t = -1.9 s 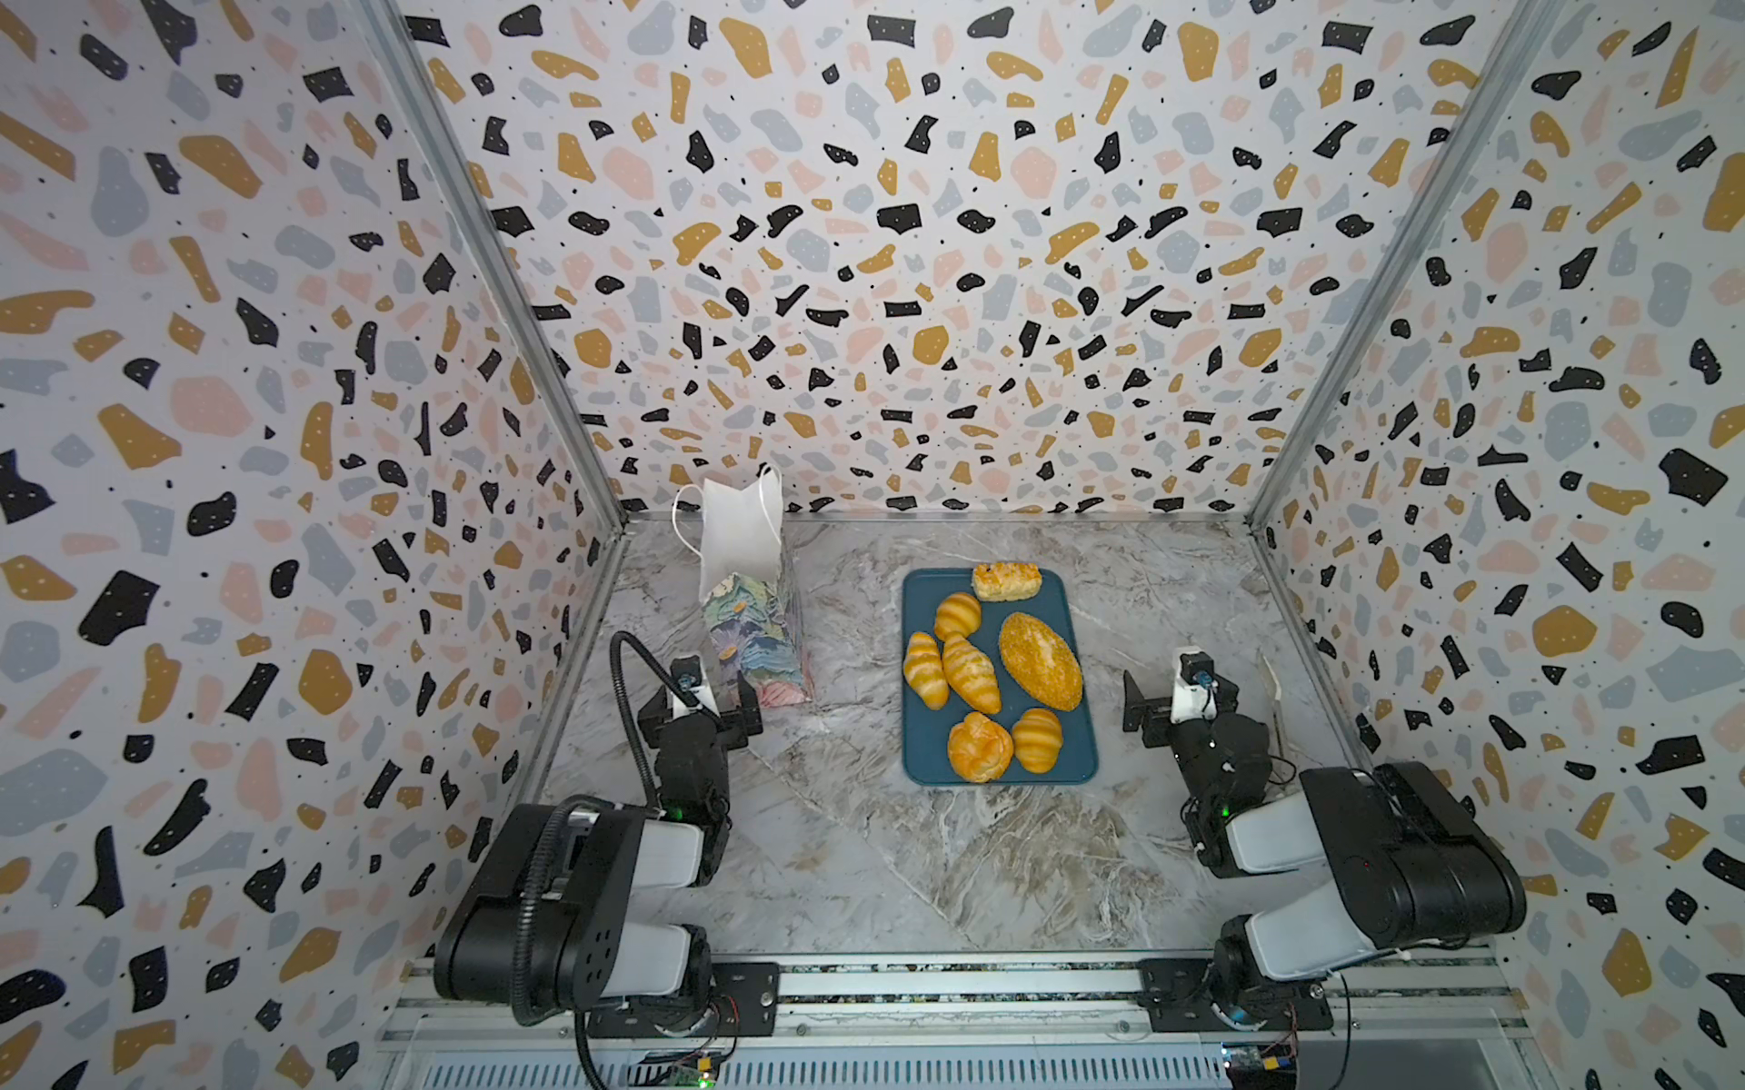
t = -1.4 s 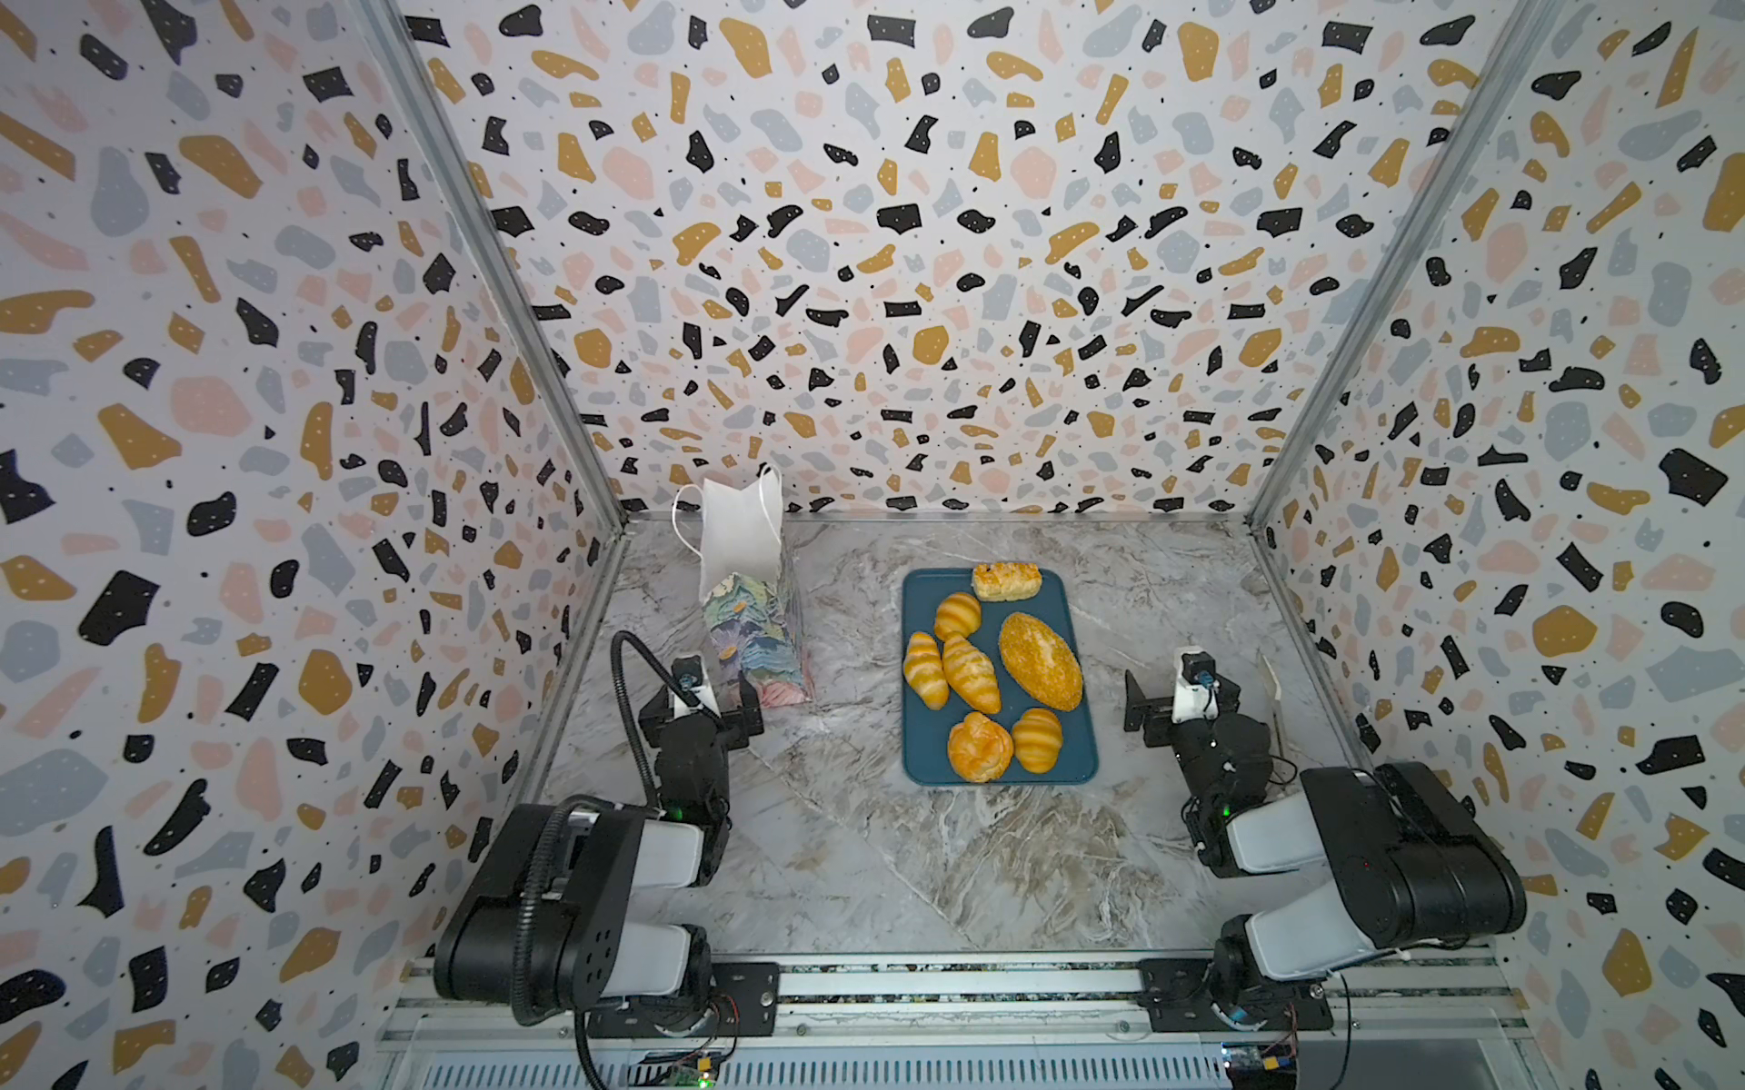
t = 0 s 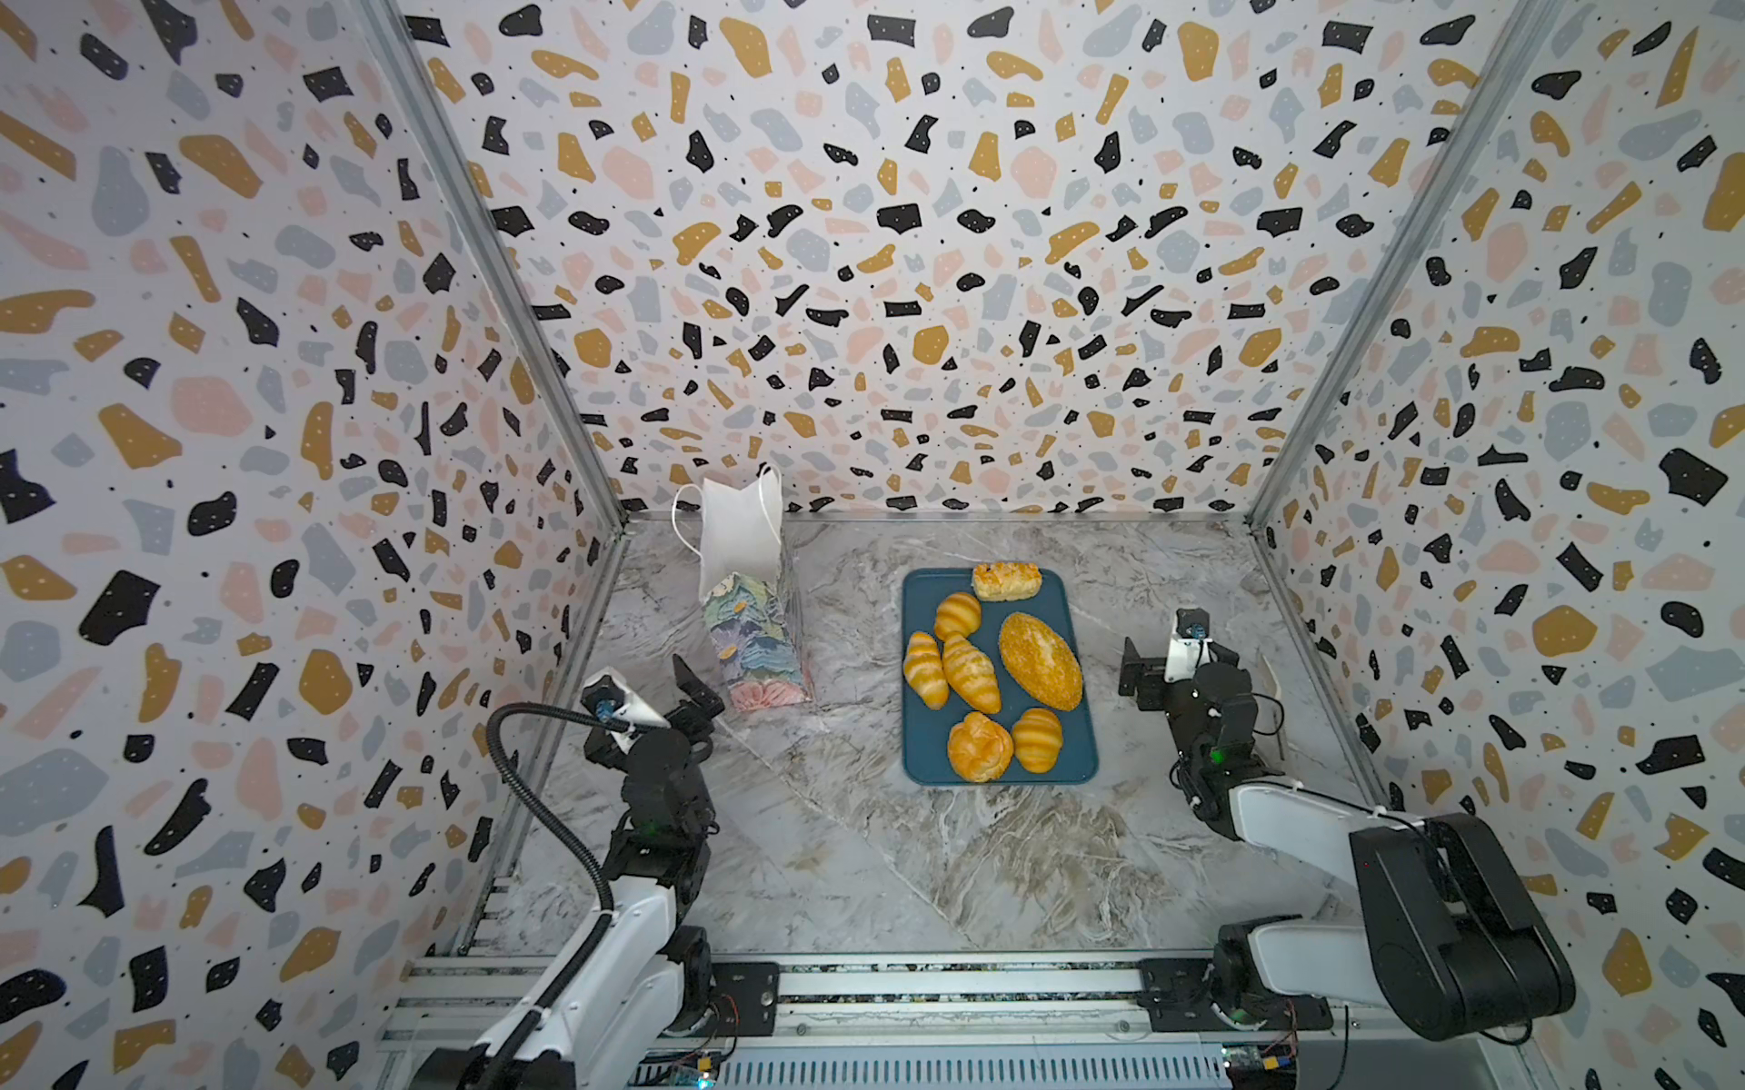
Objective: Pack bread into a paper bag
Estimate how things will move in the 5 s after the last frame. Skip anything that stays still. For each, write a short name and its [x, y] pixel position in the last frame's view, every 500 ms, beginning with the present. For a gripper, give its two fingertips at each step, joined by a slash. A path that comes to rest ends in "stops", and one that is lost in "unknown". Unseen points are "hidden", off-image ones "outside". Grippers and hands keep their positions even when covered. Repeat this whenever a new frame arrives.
colorful paper bag: [750, 594] [750, 594] [750, 594] [750, 594] [750, 594] [750, 594] [750, 594] [753, 595] [769, 598] [786, 602] [804, 604]
left gripper: [605, 681]/[679, 657] [559, 629]/[652, 608] [594, 518]/[673, 515] [653, 459]/[703, 463] [683, 489]/[724, 493] [702, 535]/[740, 537] [705, 547]/[742, 550] [700, 546]/[735, 549] [710, 548]/[742, 554] [720, 551]/[749, 560] [730, 553]/[757, 565]
right gripper: [1126, 640]/[1208, 640] [1110, 632]/[1191, 629] [1091, 629]/[1175, 627] stops

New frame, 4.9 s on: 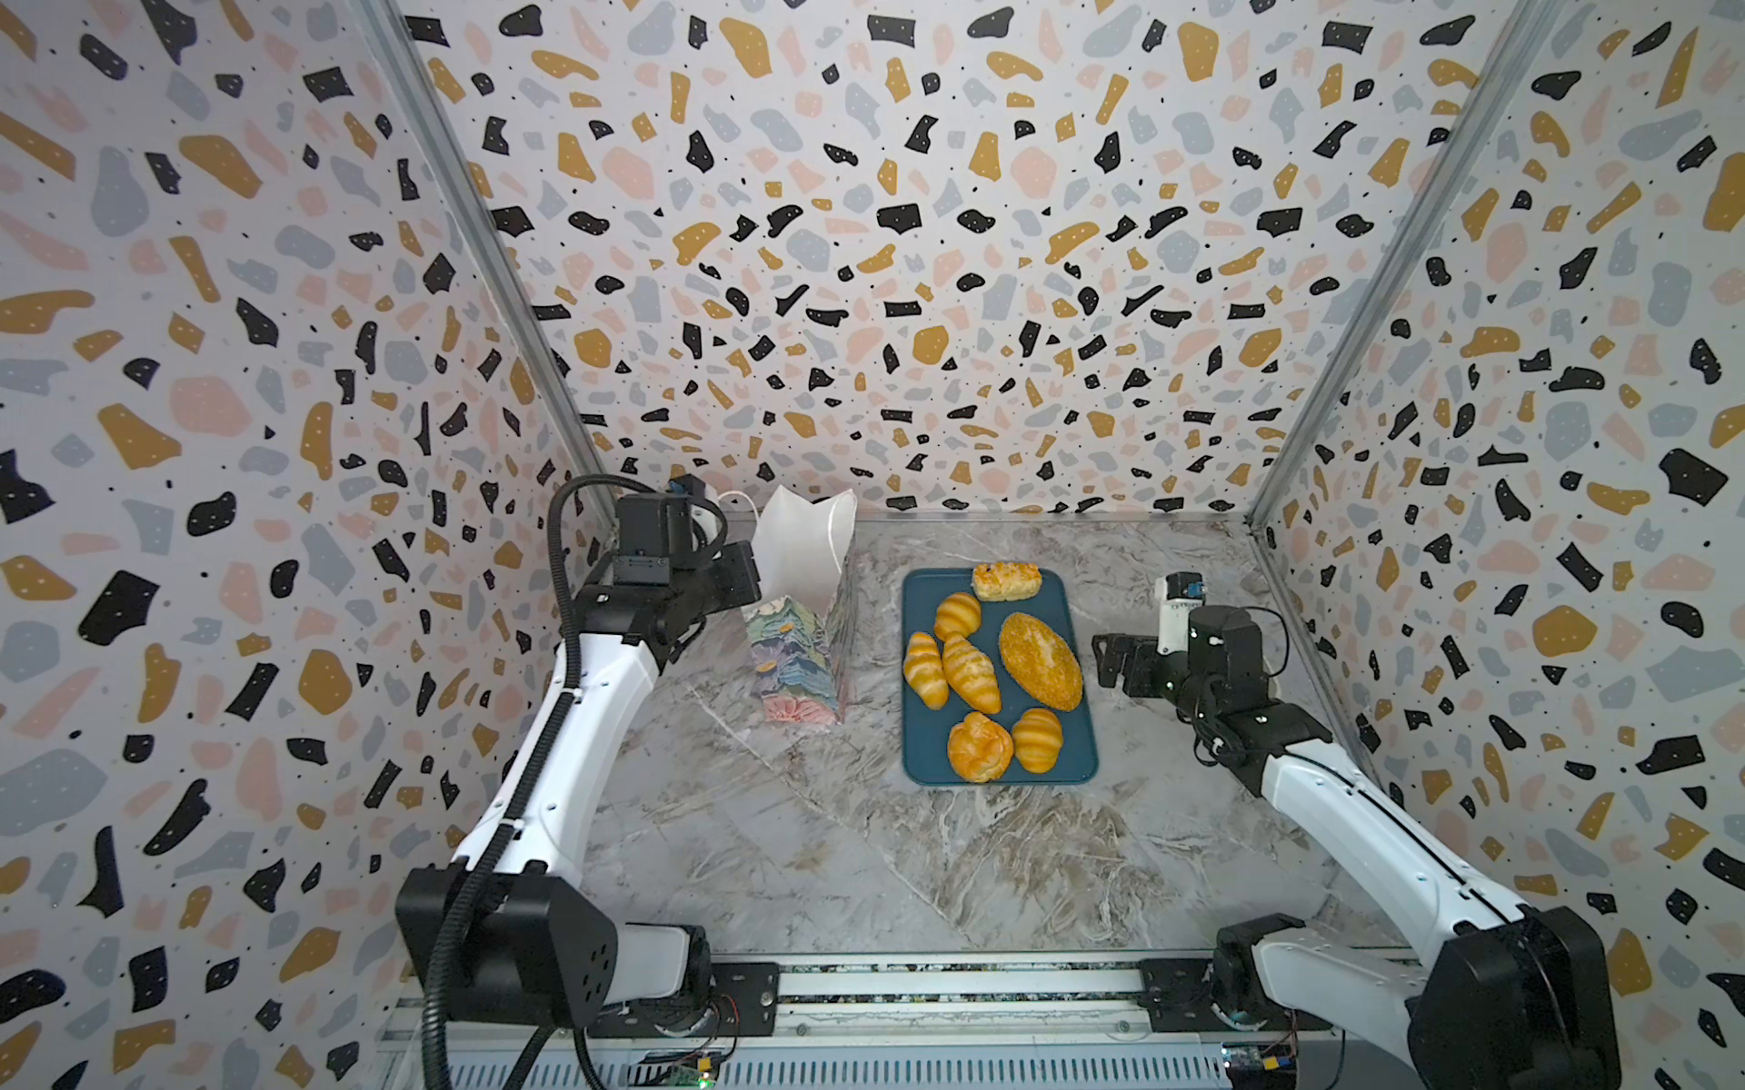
left gripper: [728, 553]/[755, 564] [738, 554]/[766, 571] [748, 558]/[778, 577] [757, 539]/[793, 555] [751, 493]/[788, 509] [728, 491]/[763, 504] [708, 504]/[741, 512] [703, 513]/[736, 524] stops
right gripper: [1093, 638]/[1178, 635] [1093, 638]/[1178, 635] [1093, 638]/[1178, 635] [1094, 637]/[1179, 634] [1108, 634]/[1191, 632] [1153, 631]/[1232, 629] [1194, 627]/[1268, 627] [1212, 646]/[1280, 645] [1205, 673]/[1273, 670] [1211, 689]/[1276, 687] [1208, 695]/[1273, 692]

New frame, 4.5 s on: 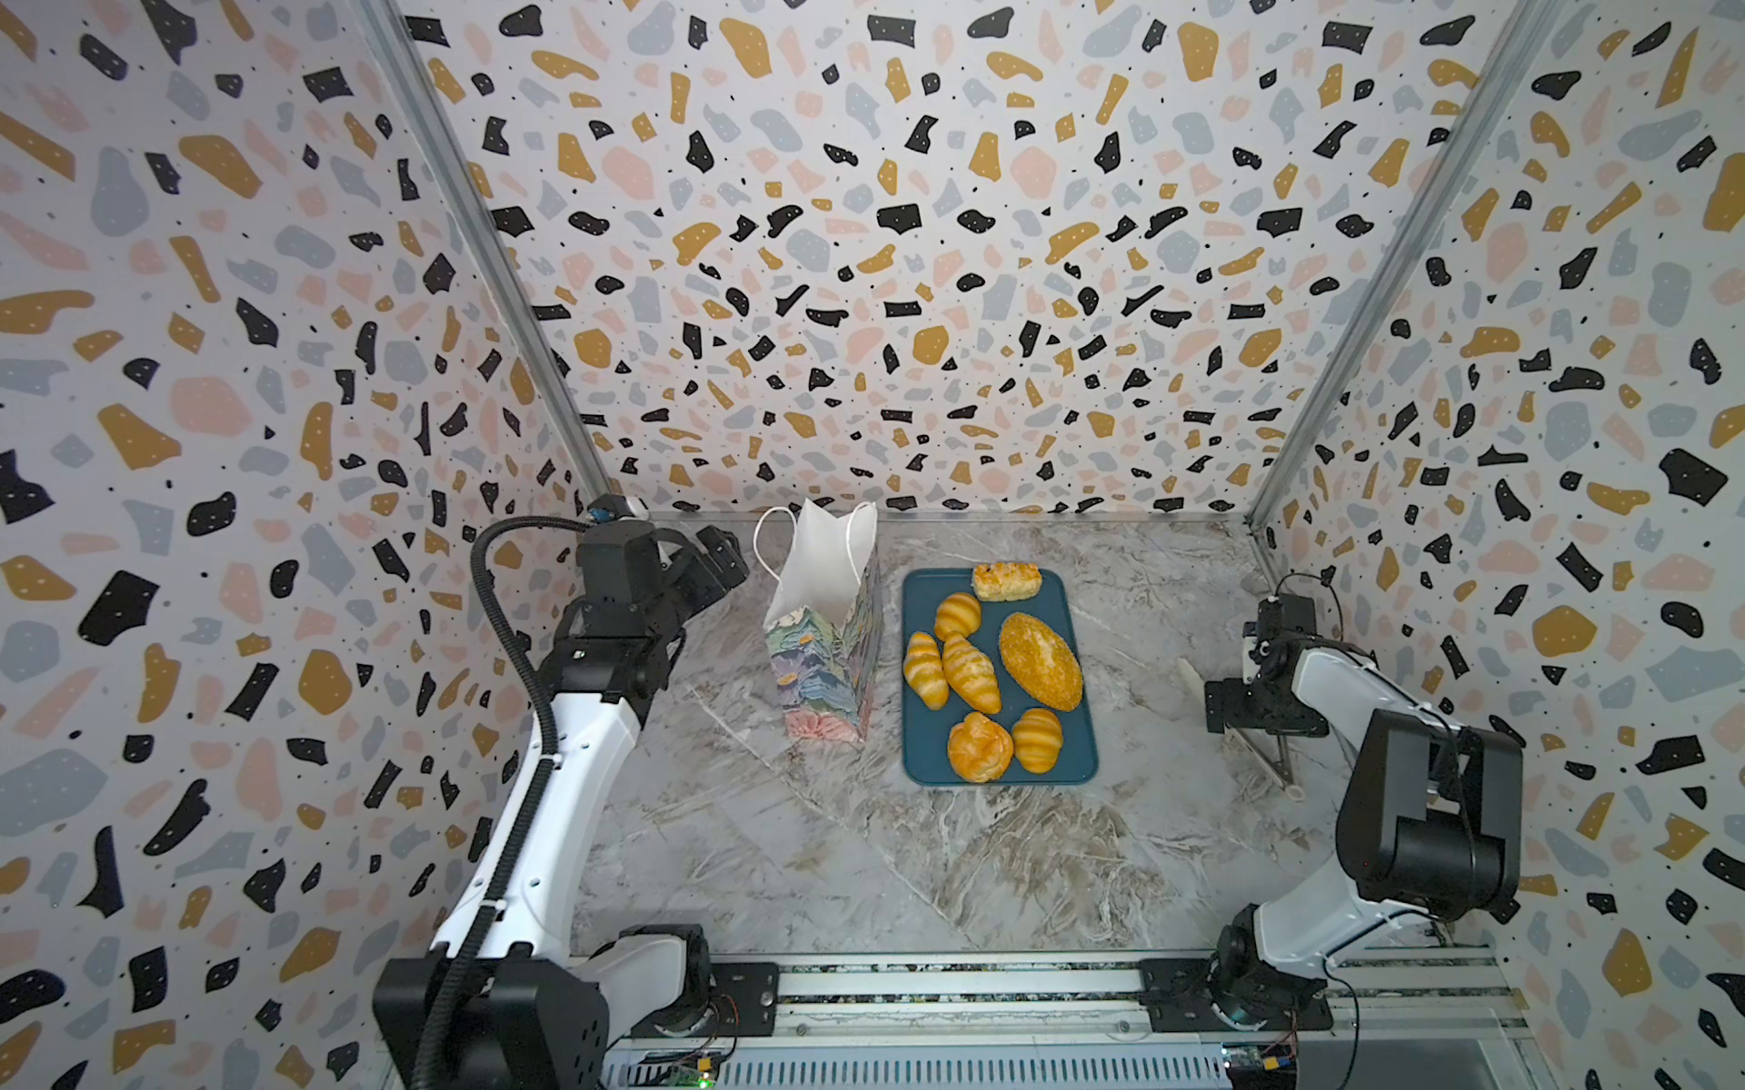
white-tipped metal tongs: [1252, 722] [1249, 717] [1229, 705] [1204, 693] [1175, 686] [1159, 689] stops
right gripper: [1211, 689]/[1276, 687] [1208, 695]/[1273, 692] [1200, 689]/[1254, 684] [1179, 683]/[1228, 678] [1151, 682]/[1200, 676] [1134, 685]/[1183, 679] stops

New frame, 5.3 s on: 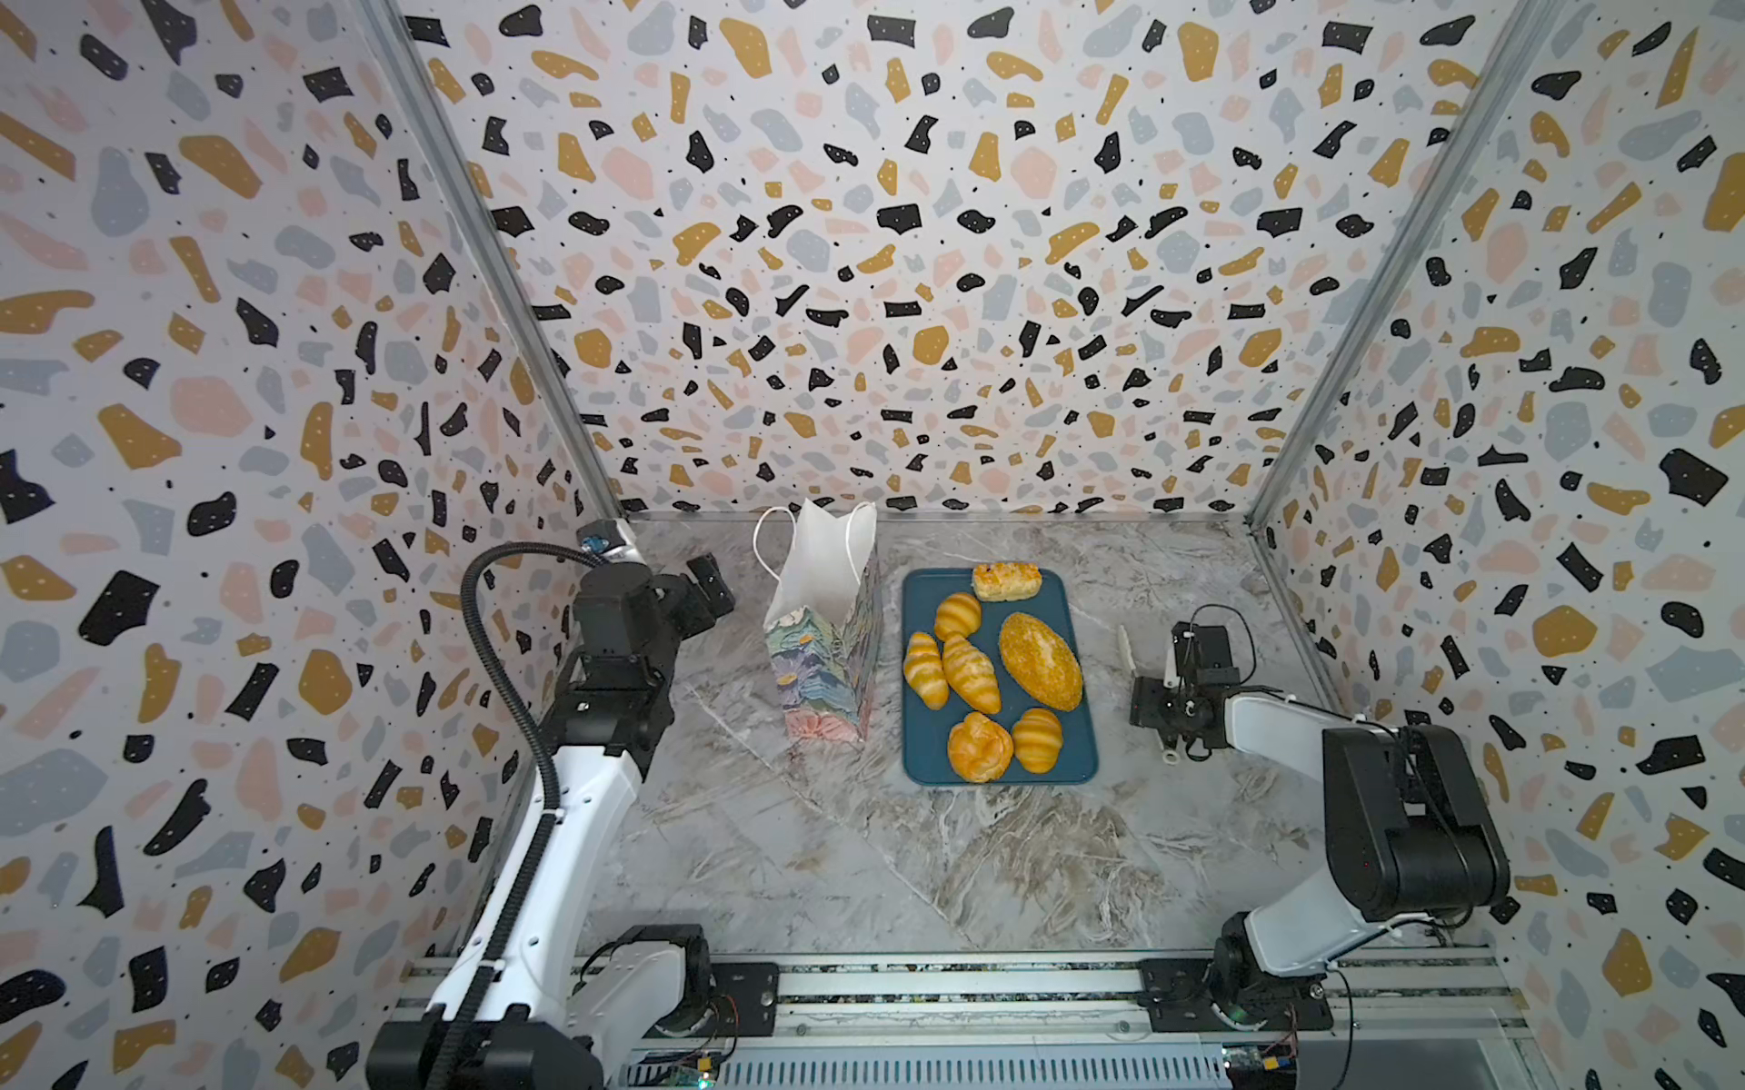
white-tipped metal tongs: [1156, 687] [1159, 667] [1135, 647] [1104, 654] [1100, 654] [1096, 656] [1093, 658] [1089, 659] [1077, 668] stops
left gripper: [690, 559]/[714, 556] [690, 559]/[714, 556] [690, 559]/[714, 556] [693, 559]/[720, 553] [741, 531]/[765, 530] [759, 522]/[773, 524] [756, 523]/[763, 528] stops
right gripper: [1137, 692]/[1178, 689] [1142, 675]/[1180, 670] [1121, 662]/[1159, 652] [1093, 670]/[1129, 651] [1089, 668]/[1125, 649] [1088, 671]/[1122, 652] [1088, 673]/[1121, 654] [1082, 671]/[1114, 652] [1071, 679]/[1104, 658] stops

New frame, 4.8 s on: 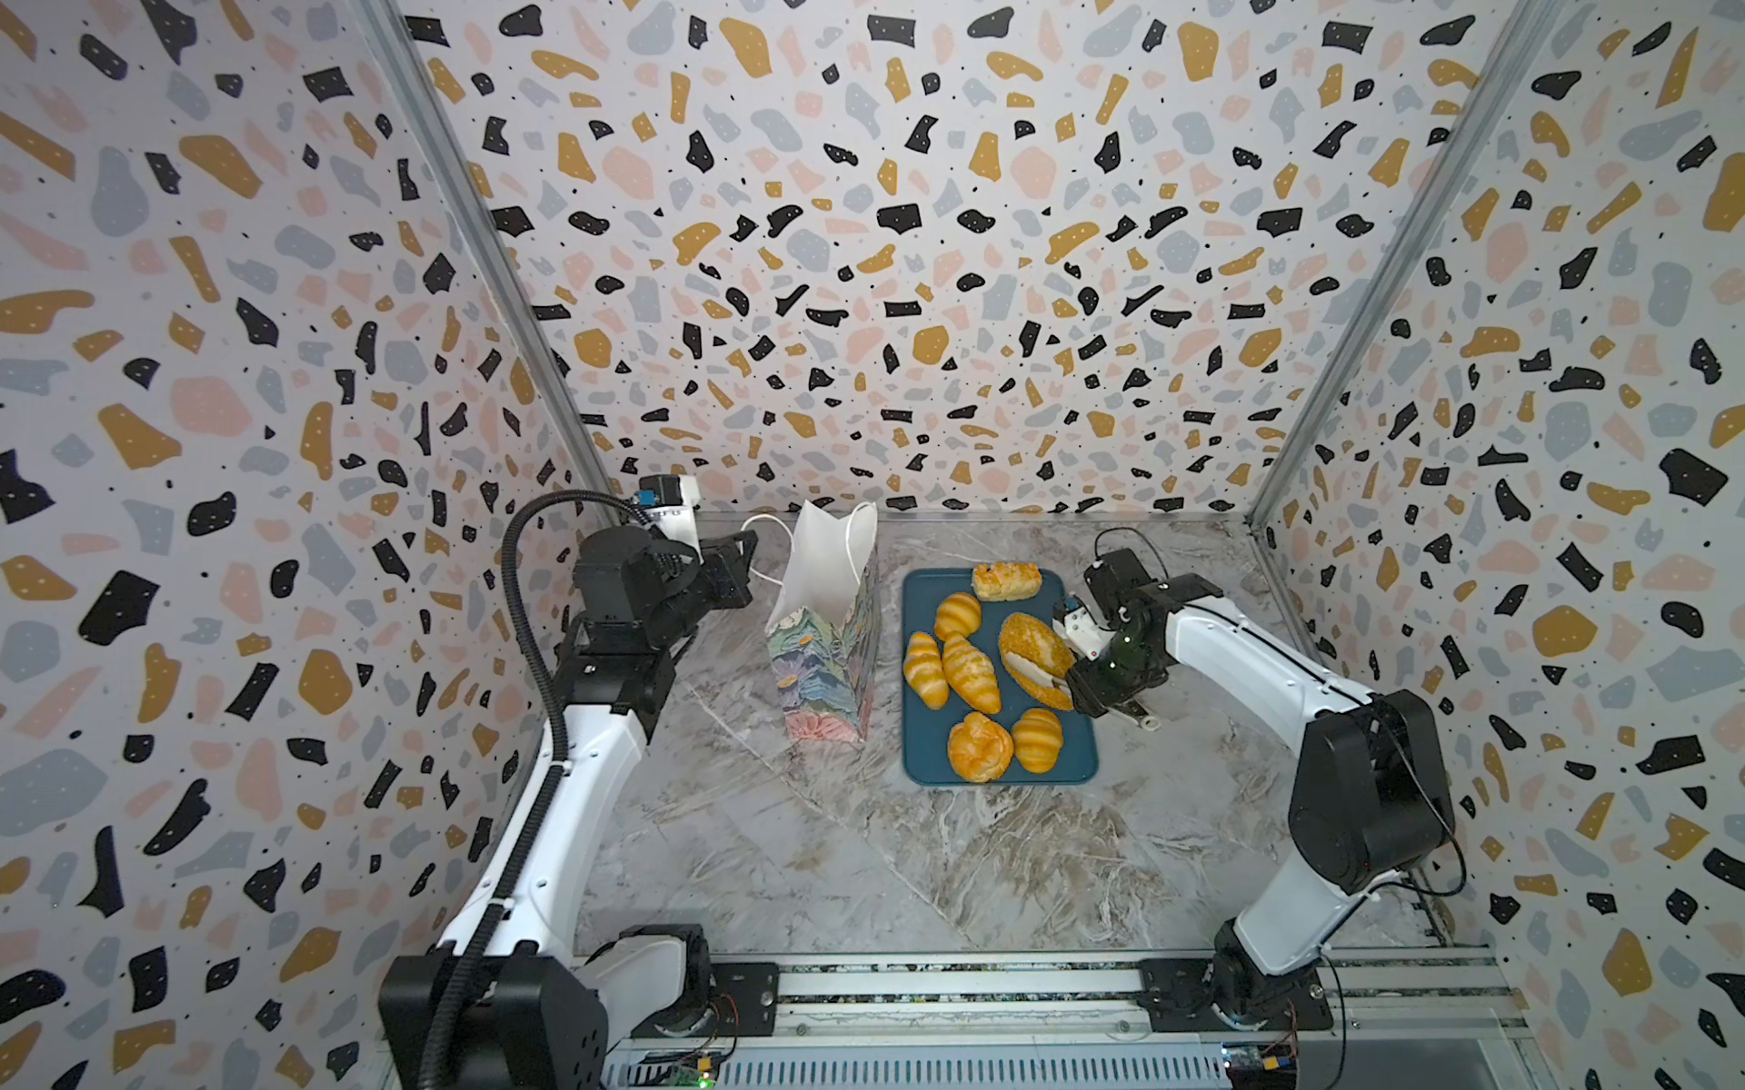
white-tipped metal tongs: [1072, 673] [1072, 669] [1072, 666] [1072, 663] [1072, 661] [1072, 659] [1069, 659] [1063, 670] [1063, 670] [1062, 641] [1055, 605]
large oval bread loaf: [1039, 659] [1036, 661] [1034, 662] [1032, 662] [1030, 662] [1028, 662] [1028, 662] [1028, 662] [1025, 662] [1023, 625] [1014, 578]
right gripper: [1066, 684]/[1099, 662] [1067, 682]/[1099, 660] [1069, 679]/[1099, 657] [1068, 676]/[1098, 654] [1067, 673]/[1097, 651] [1066, 670]/[1096, 649] [1066, 670]/[1096, 649] [1061, 681]/[1091, 659] [1061, 679]/[1091, 659] [1059, 656]/[1087, 636] [1052, 627]/[1080, 605]

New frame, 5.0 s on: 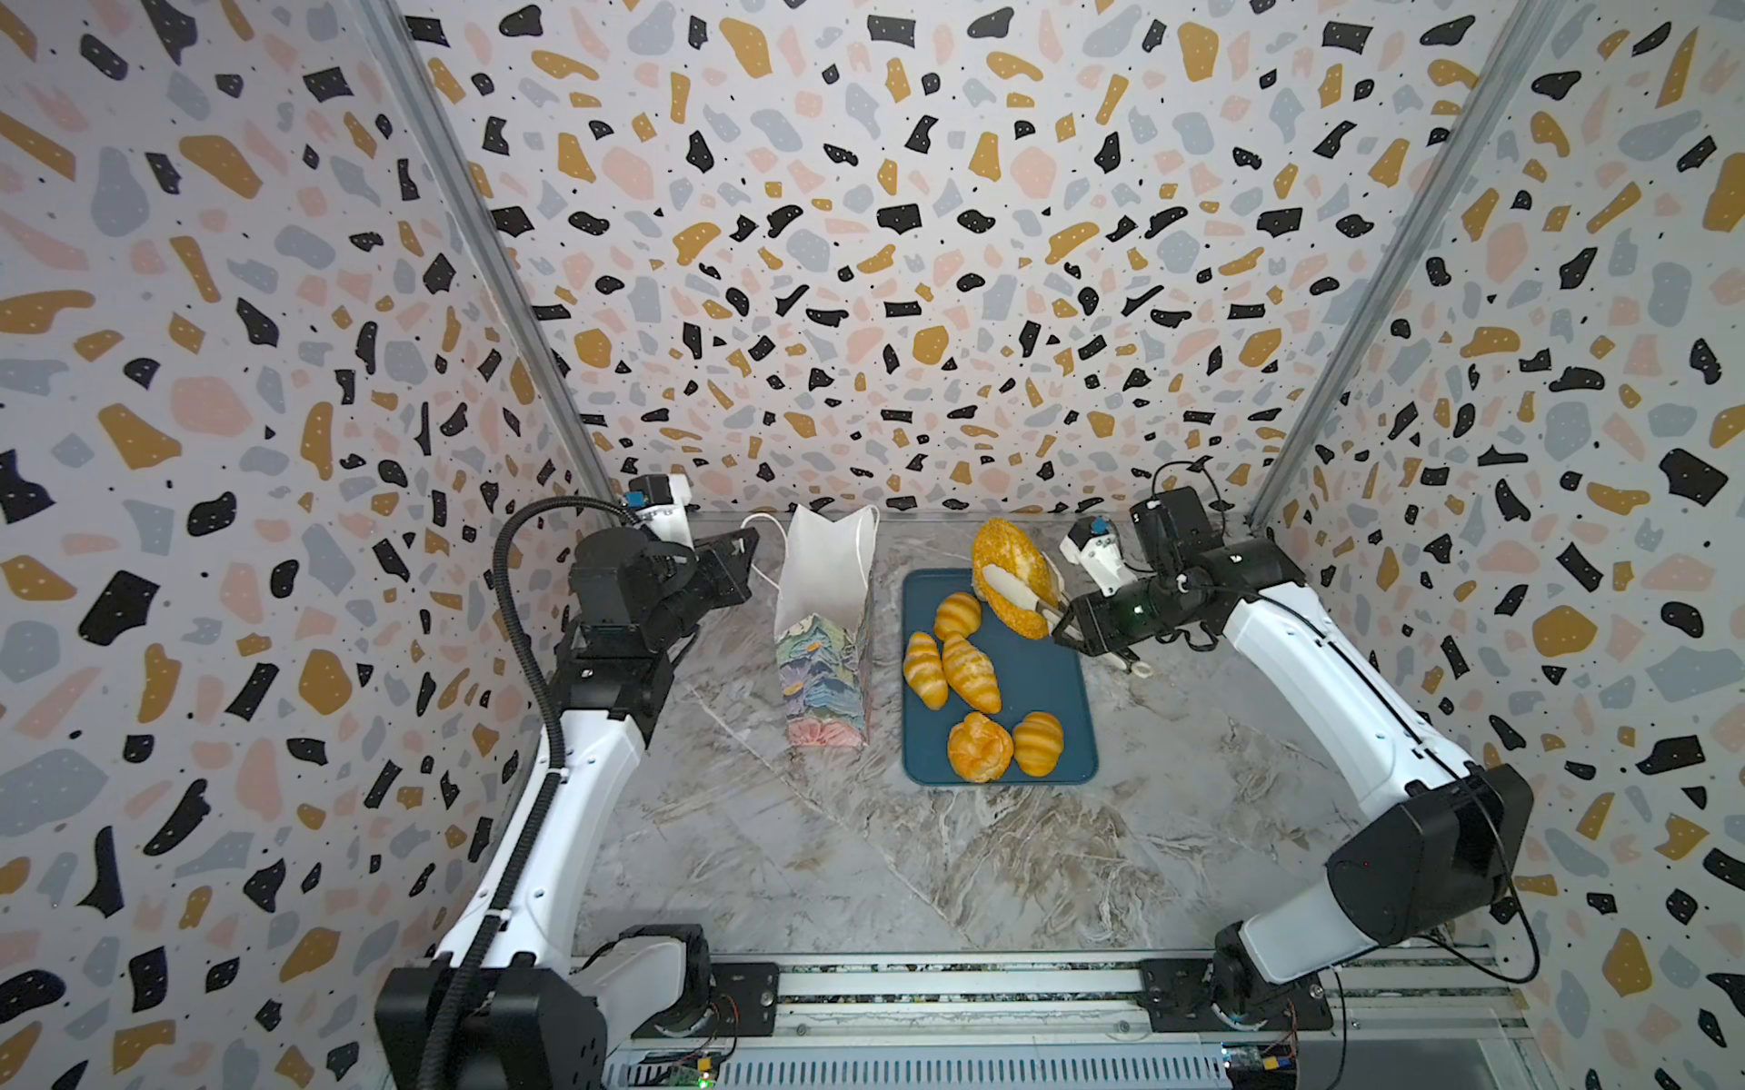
white-tipped metal tongs: [1055, 605] [1033, 559] [990, 512] [937, 501] [883, 490] [869, 524] [854, 558] [849, 580] [857, 585] stops
large oval bread loaf: [1014, 578] [992, 512] [938, 450] [888, 435] [837, 420] [824, 455] [812, 491] [808, 515] [819, 522] [821, 532] [819, 569]
right gripper: [1052, 627]/[1080, 605] [1028, 580]/[1058, 559] [984, 540]/[1014, 518] [935, 531]/[965, 510] [886, 523]/[916, 501] [871, 555]/[900, 534] [857, 586]/[885, 566] [851, 607]/[879, 588] [860, 612]/[887, 593] stops

